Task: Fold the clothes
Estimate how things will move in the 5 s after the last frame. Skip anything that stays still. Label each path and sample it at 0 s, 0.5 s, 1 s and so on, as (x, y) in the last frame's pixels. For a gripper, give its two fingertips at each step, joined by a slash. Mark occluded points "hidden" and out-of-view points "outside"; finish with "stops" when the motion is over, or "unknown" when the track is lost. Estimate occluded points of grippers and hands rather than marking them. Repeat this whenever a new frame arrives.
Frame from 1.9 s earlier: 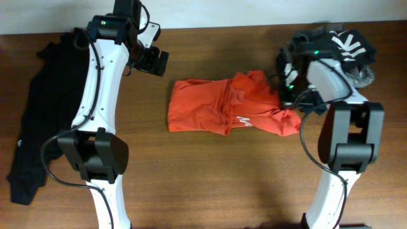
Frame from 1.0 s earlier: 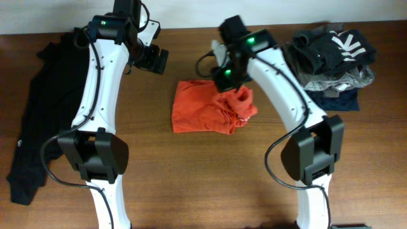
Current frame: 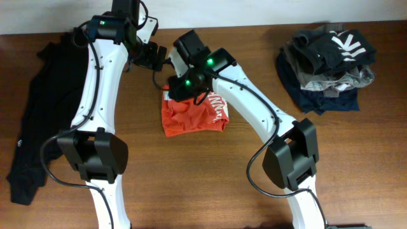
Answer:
red T-shirt with white lettering: (194, 110) (194, 108) (194, 107) (194, 106) (192, 104) (190, 106) (188, 107) (188, 107) (192, 99) (195, 94) (195, 94)
robot's left gripper: (132, 55)/(162, 63) (119, 62)/(150, 66) (103, 60)/(134, 59) (96, 62)/(127, 59) (95, 61)/(127, 58) (95, 60)/(127, 57) (93, 58)/(124, 55) (92, 58)/(123, 54) (92, 58)/(123, 54) (86, 57)/(118, 53) (39, 71)/(70, 59)
robot's right gripper: (169, 96)/(176, 94) (181, 98)/(195, 96) (188, 106)/(201, 102) (192, 115)/(194, 114) (177, 120)/(180, 118) (166, 133)/(184, 122) (202, 119)/(203, 119) (203, 136)/(203, 136) (239, 90)/(244, 90) (234, 75)/(252, 72) (181, 104)/(199, 92)

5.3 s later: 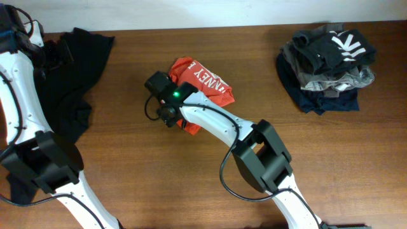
red T-shirt with white lettering: (196, 94) (197, 94) (205, 91) (261, 50) (316, 24) (372, 22) (382, 26) (376, 32) (349, 37) (321, 43) (316, 44)
robot's left gripper: (40, 71)/(71, 59) (40, 71)/(71, 59) (40, 71)/(71, 59) (42, 70)/(72, 58) (43, 70)/(73, 58) (54, 64)/(84, 53) (63, 58)/(94, 49) (68, 56)/(99, 48) stops
robot's right gripper: (169, 114)/(187, 101) (176, 111)/(185, 105) (190, 96)/(191, 95) (234, 33)/(236, 32) (331, 8)/(334, 8) outside outside (401, 5)/(404, 5) (379, 14)/(382, 13) (306, 32)/(325, 23) (306, 37)/(332, 30)

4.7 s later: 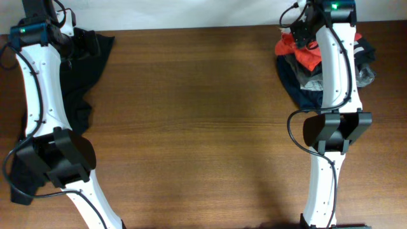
robot's left gripper: (68, 57)/(99, 48) (68, 57)/(99, 49) (69, 58)/(100, 50) (70, 60)/(101, 52) (70, 60)/(101, 52) (76, 67)/(105, 59) (75, 65)/(105, 57) (76, 63)/(105, 55) stops
robot's right gripper: (302, 39)/(327, 29) (312, 28)/(336, 30) (353, 22)/(368, 36) (339, 31)/(355, 48) (327, 26)/(343, 41) (333, 36)/(333, 36) (356, 48)/(356, 48) (337, 40)/(351, 50) (359, 17)/(377, 25) (343, 6)/(343, 6) (316, 54)/(316, 54)

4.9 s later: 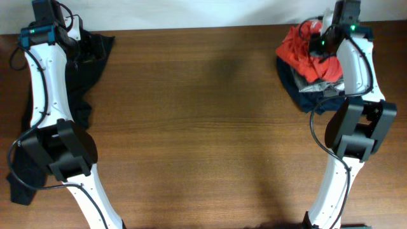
robot's right gripper: (316, 49)/(316, 49) (323, 47)/(323, 47) outside (328, 13)/(370, 17) (282, 20)/(315, 17) (281, 19)/(319, 15) (311, 28)/(362, 22) (320, 106)/(363, 107) (299, 136)/(335, 137) (290, 142)/(323, 142) (290, 142)/(323, 142)

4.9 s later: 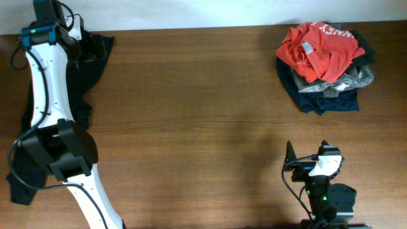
robot's left gripper: (77, 60)/(106, 52) (77, 60)/(106, 52) (77, 61)/(106, 54) (74, 27)/(109, 23) (85, 13)/(127, 14) (102, 85)/(139, 86) (107, 129)/(142, 131) (97, 144)/(131, 141) stops

